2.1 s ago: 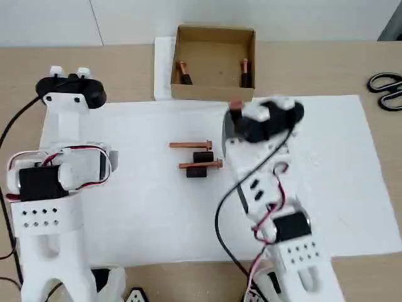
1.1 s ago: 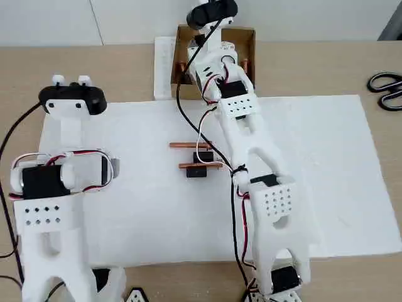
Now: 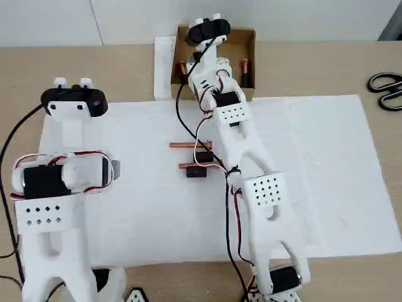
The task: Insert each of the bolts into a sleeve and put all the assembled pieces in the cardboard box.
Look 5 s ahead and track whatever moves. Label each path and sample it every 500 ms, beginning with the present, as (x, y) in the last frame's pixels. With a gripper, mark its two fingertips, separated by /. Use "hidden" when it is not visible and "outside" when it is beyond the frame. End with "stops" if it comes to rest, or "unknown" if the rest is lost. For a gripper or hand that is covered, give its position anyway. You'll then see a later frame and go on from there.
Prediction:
copper bolt: (196, 53) hidden hidden hidden hidden (236, 74) stops
black sleeve: (197, 58) hidden hidden hidden hidden (236, 80) stops
left gripper: (83, 159)/(119, 163) (83, 159)/(119, 163) (83, 159)/(119, 163) (83, 159)/(119, 163) (76, 157)/(113, 161) (43, 150)/(82, 150) (15, 153)/(55, 146) (19, 167)/(59, 160) (24, 181)/(63, 175) (27, 189)/(65, 182) (28, 190)/(65, 183)
right gripper: (190, 58)/(203, 54) (187, 60)/(202, 56) (184, 61)/(203, 56) (184, 46)/(209, 40) (204, 2)/(235, 0) (288, 5)/(324, 3) (350, 31)/(386, 23) (297, 84)/(325, 74) (244, 137)/(263, 124) (198, 166)/(214, 150) (186, 177)/(203, 159)

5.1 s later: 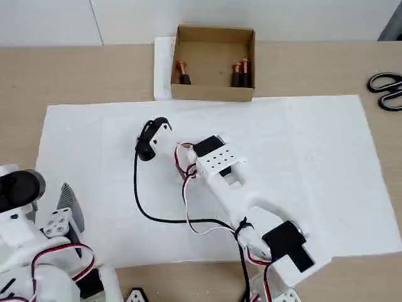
black sleeve: hidden (200, 177) (202, 178) (205, 178) (205, 178) (204, 179) (204, 179) (203, 179) (202, 180) (202, 179) (219, 167)
left gripper: (28, 190)/(65, 183) (28, 190)/(65, 183) (28, 190)/(65, 183) (28, 190)/(65, 183) (28, 190)/(65, 183) (28, 190)/(65, 183) (28, 190)/(65, 183) (28, 190)/(65, 183) (28, 190)/(65, 183) (28, 190)/(65, 183) (48, 179)/(83, 177)
right gripper: (186, 179)/(203, 160) (190, 179)/(207, 161) (196, 161)/(214, 145) (200, 151)/(218, 137) (198, 168)/(216, 152) (197, 174)/(214, 159) (195, 181)/(213, 165) (195, 185)/(211, 171) (196, 184)/(207, 173) (196, 183)/(206, 173) (214, 170)/(223, 160)

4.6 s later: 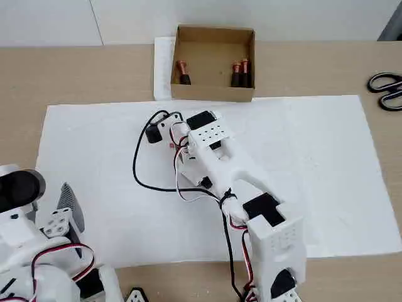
black sleeve: (202, 179) (224, 163) (245, 147) (266, 135) (280, 135) (293, 136) (317, 140) (323, 142) stops
copper bolt: hidden hidden hidden (201, 165) (201, 165) (201, 165) hidden hidden (201, 170) hidden (202, 145)
left gripper: (28, 190)/(65, 183) (53, 176)/(88, 175) (77, 161)/(110, 167) (128, 151)/(152, 169) (162, 152)/(180, 172) (197, 152)/(207, 176) (202, 152)/(214, 174) (202, 155)/(212, 175) (204, 164)/(210, 174) (209, 154)/(214, 162) (208, 140)/(213, 147)
right gripper: (196, 183)/(206, 173) (218, 167)/(227, 157) (240, 152)/(248, 141) (261, 138)/(270, 128) (274, 138)/(285, 129) (286, 137)/(300, 131) (309, 138)/(323, 136) (315, 140)/(330, 138) stops

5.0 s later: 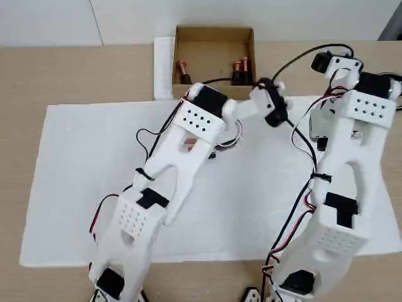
black sleeve: (323, 142) (308, 138) (294, 131) (279, 125) (271, 121) hidden (243, 127) (216, 143) (206, 156) (202, 160) (200, 162)
copper bolt: (202, 145) hidden hidden hidden (110, 107) (111, 128) (113, 123) (119, 103) (162, 107) (182, 109) (184, 114)
left gripper: (208, 140)/(213, 147) (187, 103)/(194, 109) (155, 100)/(164, 105) (123, 97)/(135, 100) (103, 106)/(117, 108) (105, 126)/(118, 128) (106, 121)/(119, 122) (112, 99)/(126, 98) (154, 101)/(169, 102) (175, 103)/(190, 104) (176, 108)/(191, 109)
right gripper: (315, 140)/(330, 138) (301, 136)/(315, 134) (286, 132)/(302, 129) (270, 128)/(288, 124) (257, 124)/(275, 120) (249, 121)/(266, 118) (234, 126)/(251, 123) (207, 143)/(223, 138) (196, 156)/(213, 150) (192, 161)/(209, 155) (191, 163)/(207, 157)

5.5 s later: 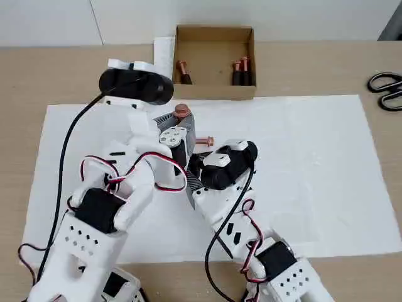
copper bolt: (183, 121) (190, 124) (190, 126) (190, 132) (189, 138) (189, 143) (189, 146) (189, 148) (188, 153) (188, 155) (191, 158)
left gripper: (175, 115)/(190, 116) (182, 118)/(197, 119) (182, 120)/(197, 121) (182, 126)/(197, 128) (182, 133)/(197, 136) (182, 139)/(196, 142) (182, 142)/(196, 144) (181, 145)/(196, 147) (180, 151)/(195, 153) (180, 152)/(195, 155) (181, 155)/(197, 159)

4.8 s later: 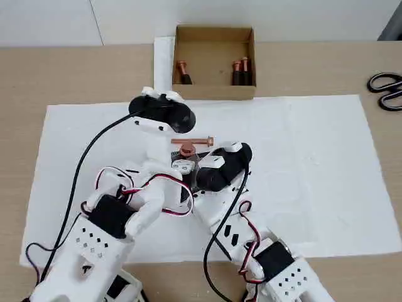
black sleeve: hidden (195, 165) (196, 165) (197, 165) (200, 164) (249, 136) (239, 67) (212, 48) (200, 58) hidden hidden
copper bolt: (188, 156) (194, 161) (195, 162) hidden (199, 160) (249, 131) (238, 62) hidden (199, 54) hidden hidden
left gripper: (180, 153)/(195, 156) (183, 159)/(200, 163) (180, 159)/(203, 164) (173, 144)/(201, 148) (138, 138)/(166, 138) (65, 150)/(85, 151) (46, 175)/(67, 172) stops
right gripper: (184, 169)/(200, 162) (187, 167)/(203, 160) (188, 167)/(204, 160) (188, 167)/(204, 160) (190, 163)/(207, 157) (239, 132)/(256, 130) (229, 61)/(246, 59) (205, 49)/(219, 46) (193, 58)/(207, 54) (191, 53)/(209, 49) (188, 48)/(212, 43)

